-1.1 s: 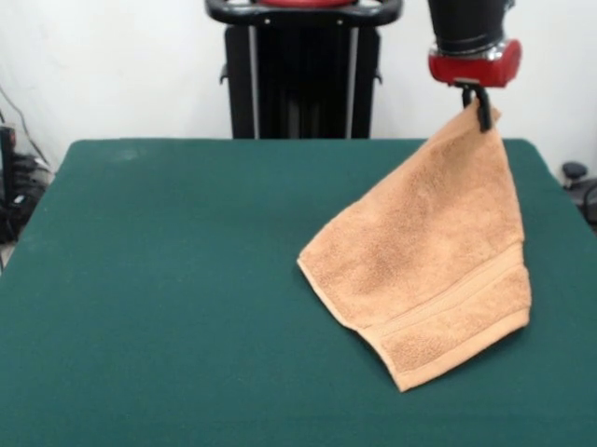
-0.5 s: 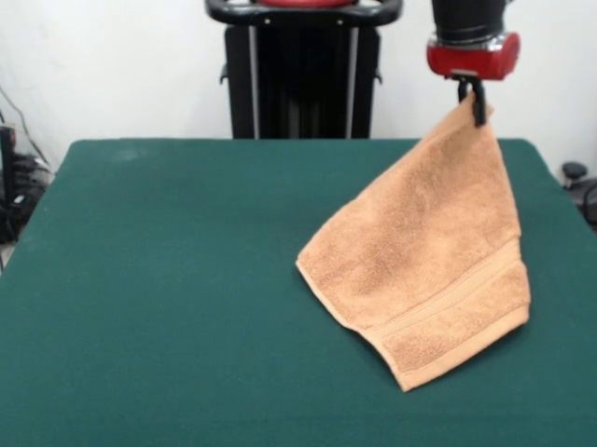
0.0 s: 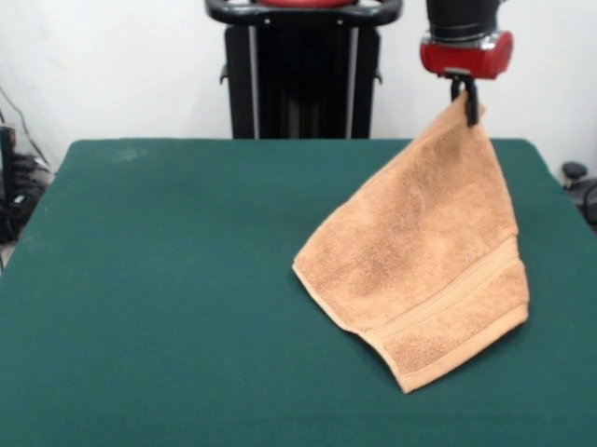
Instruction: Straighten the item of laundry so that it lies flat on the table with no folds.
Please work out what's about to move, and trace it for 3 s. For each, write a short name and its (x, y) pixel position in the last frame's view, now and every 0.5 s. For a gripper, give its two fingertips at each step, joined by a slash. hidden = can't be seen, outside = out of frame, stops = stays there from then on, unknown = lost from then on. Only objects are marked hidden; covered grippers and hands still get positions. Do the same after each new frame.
orange towel: (425, 248) (425, 248) (428, 242) (430, 237) (414, 242) stops
gripper: (467, 123)/(467, 123) (465, 123)/(465, 123) (472, 121)/(472, 120) (482, 117)/(482, 117) (437, 116)/(437, 116) (428, 116)/(428, 116) (430, 116)/(430, 116)

